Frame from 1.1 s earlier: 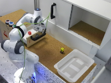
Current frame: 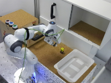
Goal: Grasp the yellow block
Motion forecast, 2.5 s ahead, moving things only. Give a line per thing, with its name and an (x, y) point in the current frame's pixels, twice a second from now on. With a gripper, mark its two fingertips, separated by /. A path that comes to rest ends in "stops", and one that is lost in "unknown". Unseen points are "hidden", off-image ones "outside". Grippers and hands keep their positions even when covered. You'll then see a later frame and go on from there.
gripper: (57, 44)/(52, 41) (62, 46)/(57, 43) (64, 48)/(59, 45) (65, 49)/(60, 47) (65, 49)/(61, 47) (64, 46)/(62, 46)

